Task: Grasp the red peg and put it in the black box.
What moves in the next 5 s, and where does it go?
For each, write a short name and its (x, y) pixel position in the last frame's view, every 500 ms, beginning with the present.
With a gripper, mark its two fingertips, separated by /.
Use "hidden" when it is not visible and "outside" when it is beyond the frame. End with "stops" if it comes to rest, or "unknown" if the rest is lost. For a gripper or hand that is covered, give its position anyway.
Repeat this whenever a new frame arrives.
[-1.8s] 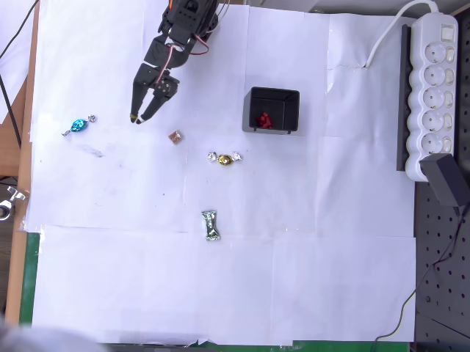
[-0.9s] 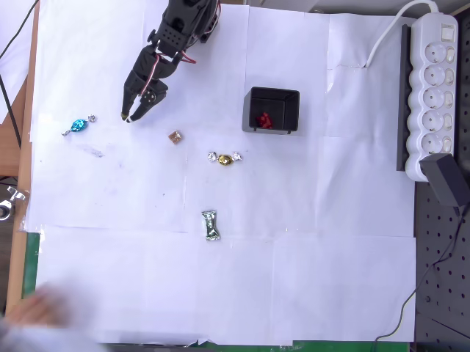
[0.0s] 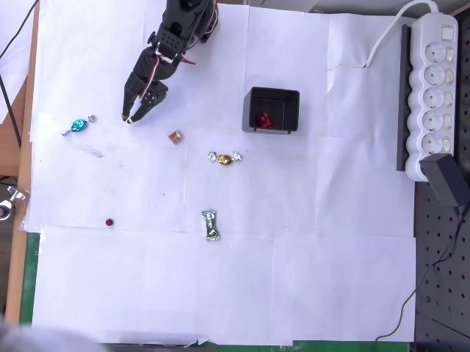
black robot gripper: (124, 120)/(128, 122) (120, 142)/(124, 144) (113, 166)/(127, 171) (107, 189)/(130, 198) (102, 209)/(133, 220) (104, 215)/(139, 224) (106, 221)/(144, 229) (108, 222)/(143, 230) (111, 223)/(143, 231) (112, 223)/(142, 232) (112, 223)/(132, 230)

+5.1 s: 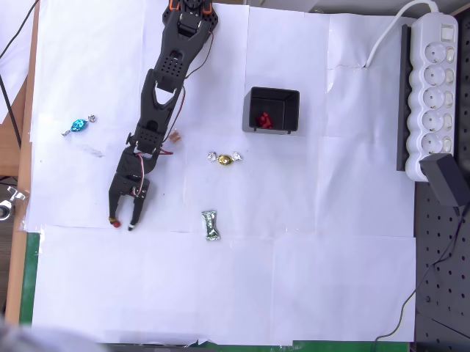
small red peg: (117, 224) (117, 224) (124, 213) (142, 197) (177, 171) (224, 143) (262, 124) (279, 114) (274, 115) stops
black robot gripper: (112, 223)/(130, 230) (112, 222)/(120, 226) (120, 212)/(128, 215) (139, 195)/(146, 198) (173, 170)/(181, 171) (220, 143)/(228, 142) (258, 124)/(266, 122) (272, 114)/(292, 112) (263, 115)/(311, 112) (242, 109)/(289, 107) (214, 100)/(241, 98)

